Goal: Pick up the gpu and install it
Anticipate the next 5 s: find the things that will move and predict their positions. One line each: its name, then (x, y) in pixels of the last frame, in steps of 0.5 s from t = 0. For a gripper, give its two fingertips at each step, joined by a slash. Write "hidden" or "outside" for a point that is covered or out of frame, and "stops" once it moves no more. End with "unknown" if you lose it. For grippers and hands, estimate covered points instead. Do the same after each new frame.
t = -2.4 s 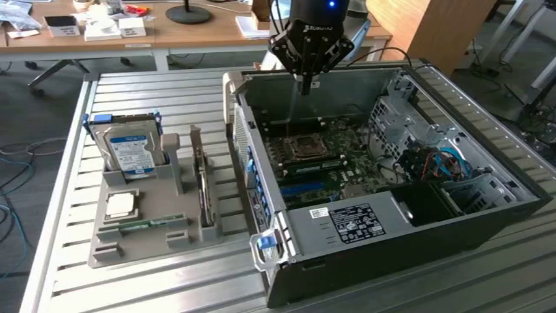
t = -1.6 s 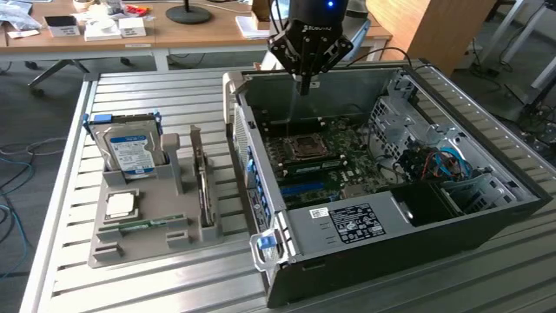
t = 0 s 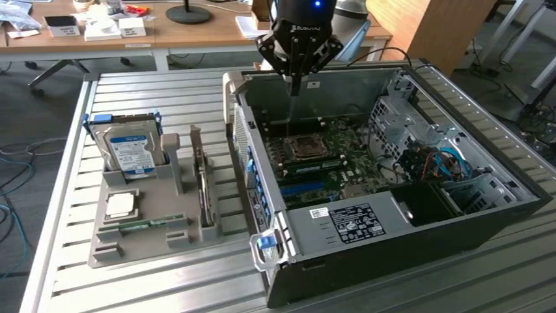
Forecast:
gripper: (292, 93)/(292, 93) (289, 94)/(289, 94) (286, 94)/(286, 94) (283, 94)/(283, 94) (280, 94)/(280, 94) (277, 95)/(277, 95) (275, 95)/(275, 95) (272, 95)/(272, 95) (269, 95)/(269, 95) (266, 96)/(266, 96) (264, 96)/(263, 96)

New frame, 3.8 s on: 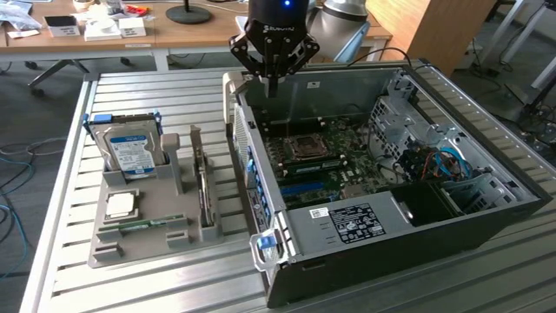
gripper: (270, 95)/(270, 95) (268, 96)/(267, 96) (265, 96)/(264, 96) (262, 96)/(261, 96) (259, 97)/(259, 97) (256, 97)/(256, 97) (253, 97)/(253, 97) (250, 97)/(249, 97) (246, 98)/(246, 98) (242, 98)/(241, 98) (237, 99)/(237, 99)

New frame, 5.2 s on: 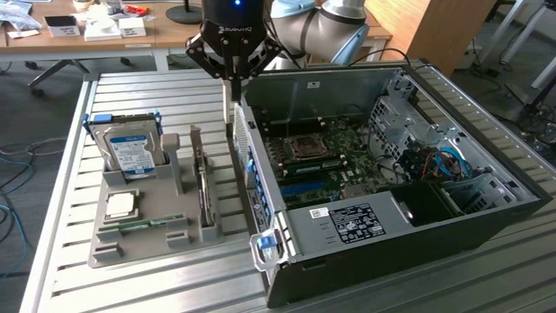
gripper: (235, 99)/(235, 99) (230, 99)/(230, 99) (225, 100)/(224, 100) (219, 100)/(219, 101) (214, 101)/(213, 101) (209, 102)/(208, 102) (203, 102)/(202, 102) (198, 103)/(197, 103) (194, 103)/(193, 103) stops

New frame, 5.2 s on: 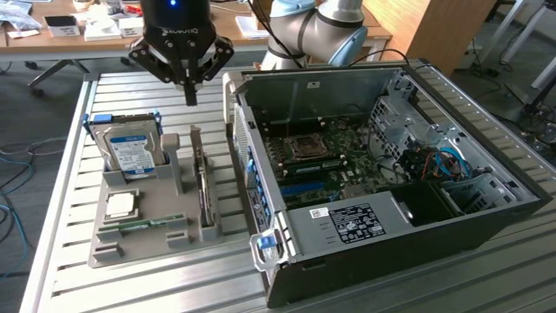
gripper: (192, 104)/(192, 104) (191, 108)/(191, 108) (191, 112)/(190, 112) (191, 113)/(190, 113) (191, 113)/(190, 113) (191, 115)/(191, 115) (192, 118)/(191, 118) (192, 122)/(192, 122) (192, 126)/(192, 126) stops

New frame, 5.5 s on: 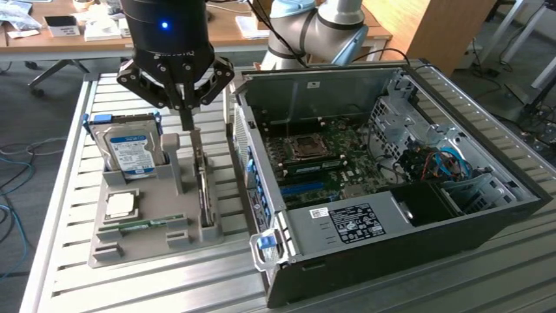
gripper: (189, 129)/(188, 129) (189, 129)/(188, 129) (189, 129)/(189, 129) (197, 128)/(181, 130) (203, 127)/(174, 129) (205, 126)/(172, 129) (205, 128)/(172, 130) (205, 131)/(173, 134) stops

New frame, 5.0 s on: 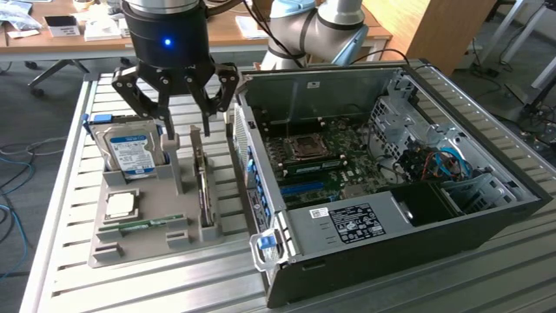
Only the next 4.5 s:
gripper: (206, 135)/(174, 138) (206, 138)/(174, 141) (206, 141)/(175, 144) (207, 143)/(176, 146) (207, 145)/(176, 148) stops

